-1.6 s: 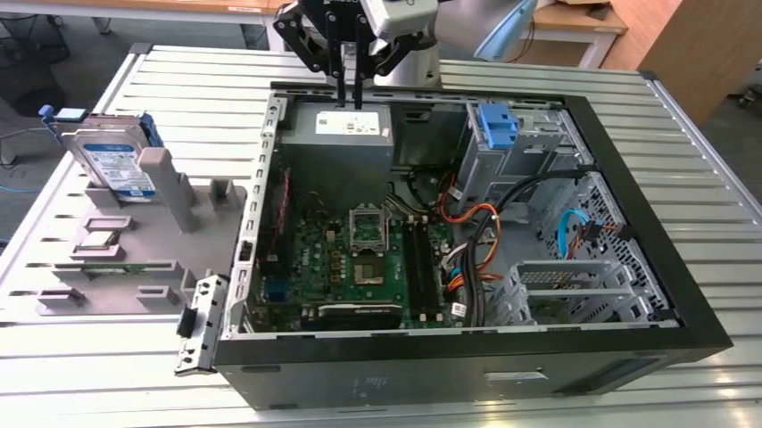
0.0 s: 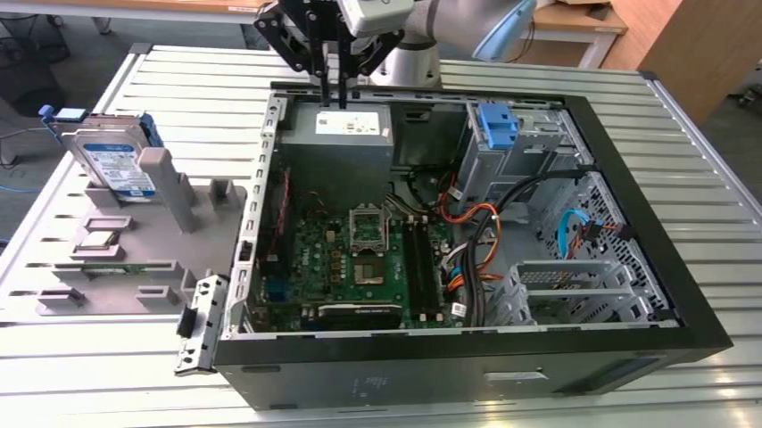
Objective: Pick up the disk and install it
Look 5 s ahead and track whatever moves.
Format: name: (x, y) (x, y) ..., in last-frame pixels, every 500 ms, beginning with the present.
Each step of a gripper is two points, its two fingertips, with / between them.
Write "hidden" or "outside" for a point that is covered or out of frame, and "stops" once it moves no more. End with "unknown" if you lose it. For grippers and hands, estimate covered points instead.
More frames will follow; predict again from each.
black robot gripper: (326, 107)/(343, 108) (319, 106)/(336, 108) (314, 106)/(332, 107) (314, 106)/(331, 107) (314, 106)/(329, 107) (313, 106)/(325, 107) (313, 106)/(322, 107) (310, 106)/(317, 107) (301, 106)/(308, 107) (291, 106)/(299, 107) (282, 106)/(290, 107)

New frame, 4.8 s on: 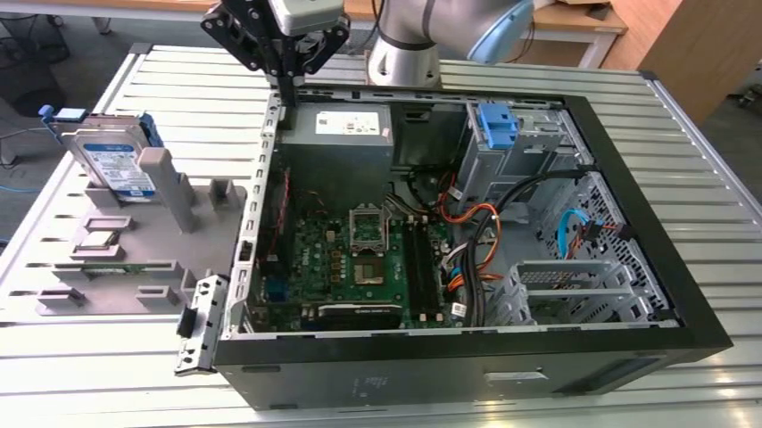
black robot gripper: (286, 106)/(293, 107) (277, 106)/(285, 107) (273, 106)/(280, 107) (270, 106)/(277, 107) (266, 106)/(273, 107) (263, 106)/(270, 107) (261, 106)/(269, 107) (260, 106)/(267, 107) stops

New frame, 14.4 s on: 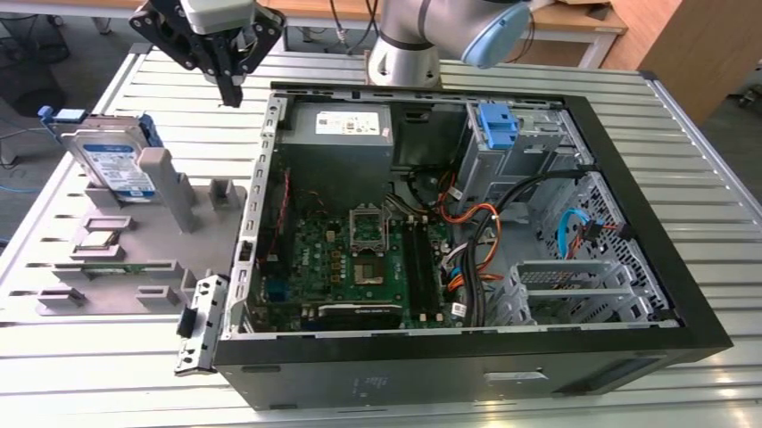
black robot gripper: (230, 106)/(237, 107) (221, 106)/(228, 107) (210, 106)/(217, 107) (198, 106)/(205, 107) (177, 106)/(184, 107) (168, 106)/(176, 107) (160, 106)/(167, 107) (154, 106)/(161, 107) stops

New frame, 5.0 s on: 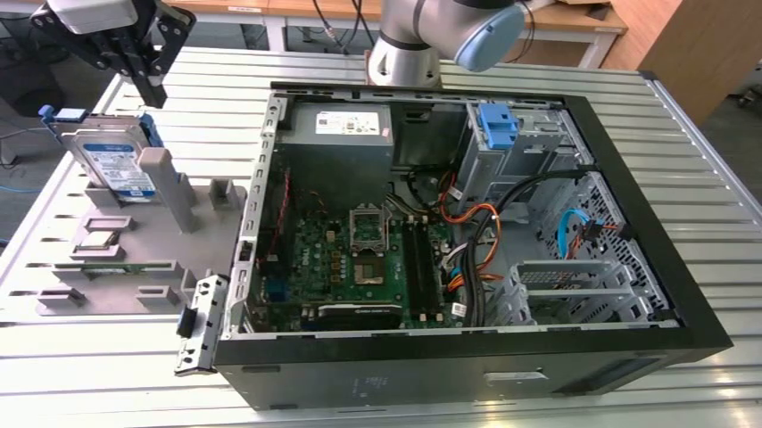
black robot gripper: (151, 106)/(158, 107) (149, 106)/(157, 107) (148, 106)/(155, 107) (146, 106)/(154, 107) (146, 106)/(154, 107) (144, 106)/(151, 108) (139, 107)/(146, 108) (131, 107)/(138, 108) (117, 107)/(124, 108) (104, 107)/(111, 109) (92, 108)/(99, 109)

